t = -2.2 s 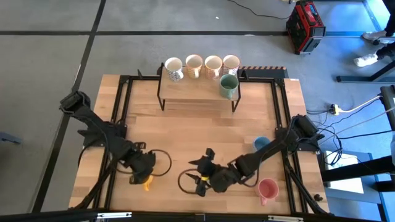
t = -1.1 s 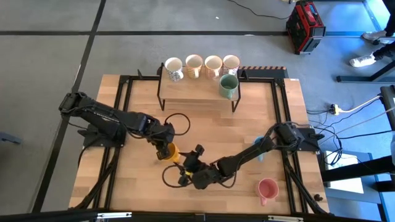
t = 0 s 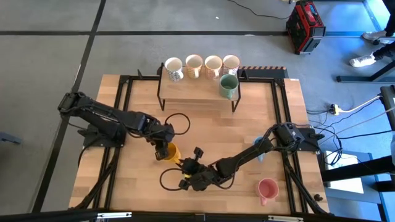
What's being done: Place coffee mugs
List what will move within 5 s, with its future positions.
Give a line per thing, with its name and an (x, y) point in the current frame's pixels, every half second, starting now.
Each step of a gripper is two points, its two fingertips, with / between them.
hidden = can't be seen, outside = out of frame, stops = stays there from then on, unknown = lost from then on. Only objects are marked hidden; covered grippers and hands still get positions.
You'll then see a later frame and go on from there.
yellow mug: (171, 153) (180, 134) (193, 111) (206, 91) (210, 86) stops
robot's left gripper: (166, 144)/(167, 148) (157, 136)/(157, 140) (154, 120)/(154, 124) (154, 114)/(155, 117) (155, 113)/(156, 117) (155, 114)/(156, 117) stops
robot's right gripper: (176, 162)/(177, 161) (181, 152)/(182, 151) (195, 120)/(196, 119) (207, 103)/(208, 102) (209, 96)/(210, 96) (208, 95)/(209, 95) (207, 95)/(208, 95) (206, 95)/(209, 95) (202, 95)/(208, 93) (203, 94)/(209, 92) (204, 92)/(210, 90)

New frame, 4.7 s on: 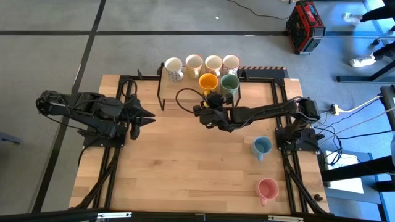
robot's right gripper: (203, 93)/(209, 91) (206, 90)/(213, 87) (208, 98)/(217, 92) (230, 132)/(238, 127) (248, 153)/(257, 151) (252, 152)/(261, 149) (251, 150)/(258, 146) (253, 150)/(255, 148) (246, 151)/(246, 151) (222, 148)/(222, 148) (208, 153)/(208, 153)

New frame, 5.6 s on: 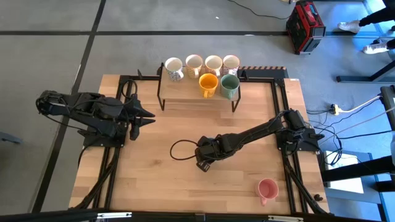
blue mug: hidden hidden (210, 149) (210, 149) (209, 148) (207, 147) (200, 140) (192, 120) (190, 103) (191, 90) (192, 85)
robot's left gripper: (155, 117)/(155, 121) (155, 117)/(155, 121) (155, 119)/(155, 123) (155, 119)/(156, 123) (155, 119)/(156, 123) (155, 118)/(156, 122) (150, 120)/(150, 124) (145, 114)/(144, 118) stops
robot's right gripper: (204, 157)/(207, 153) (204, 154)/(208, 149) (217, 158)/(220, 153) (217, 163)/(220, 158) (215, 161)/(217, 156) (215, 156)/(215, 156) (206, 152)/(207, 151) (197, 132)/(198, 131) (191, 117)/(192, 116) (192, 103)/(193, 103) (193, 97)/(194, 97)

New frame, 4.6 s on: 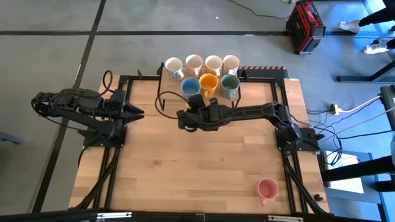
robot's left gripper: (145, 113)/(145, 117) (145, 112)/(145, 115) (145, 111)/(145, 114) (145, 111)/(145, 114) (145, 111)/(145, 114) (145, 111)/(146, 115) (154, 112)/(154, 117) (171, 101)/(172, 105) (180, 93)/(182, 97) (182, 92)/(183, 95) (171, 98)/(172, 102)
robot's right gripper: (192, 102)/(193, 102) (193, 97)/(194, 97) (191, 99)/(192, 99) (190, 98)/(193, 97) (189, 99)/(194, 97) (189, 99)/(194, 97) (190, 109)/(195, 105) (207, 125)/(210, 119) (220, 120)/(223, 114) (220, 120)/(223, 114) (217, 131)/(220, 126)

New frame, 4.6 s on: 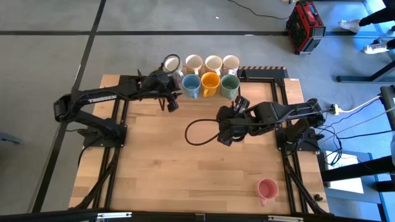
pink mug: (267, 191) (267, 191) (267, 191) hidden hidden hidden (264, 181) hidden (206, 150) stops
robot's left gripper: (181, 91)/(182, 95) (168, 102)/(169, 105) (160, 116)/(160, 120) (158, 122)/(158, 127) (158, 119)/(159, 123) stops
robot's right gripper: (220, 121)/(223, 115) (218, 134)/(221, 129) (229, 164)/(237, 156) (253, 186)/(261, 179) (258, 196)/(266, 190) (260, 190)/(262, 188) (239, 177)/(239, 177) (208, 153)/(208, 153) (200, 155)/(200, 155) (196, 155)/(199, 153) (203, 157)/(209, 151)

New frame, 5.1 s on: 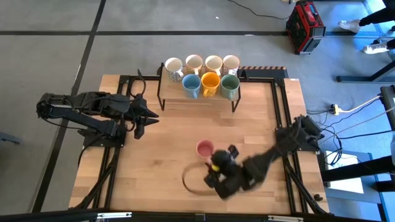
pink mug: (206, 150) (205, 149) (205, 148) (204, 147) (192, 130) (181, 113) (170, 97) (170, 85) stops
robot's left gripper: (159, 117)/(159, 121) (159, 117)/(159, 121) (159, 117)/(159, 121) (159, 117)/(159, 121) (159, 117)/(159, 121) (146, 113)/(146, 117) stops
robot's right gripper: (204, 161)/(210, 154) (204, 170)/(210, 164) (203, 163)/(208, 160) (203, 158)/(205, 156) (200, 159)/(201, 158) (181, 137)/(182, 136) (172, 109)/(173, 108) (172, 97)/(173, 96) stops

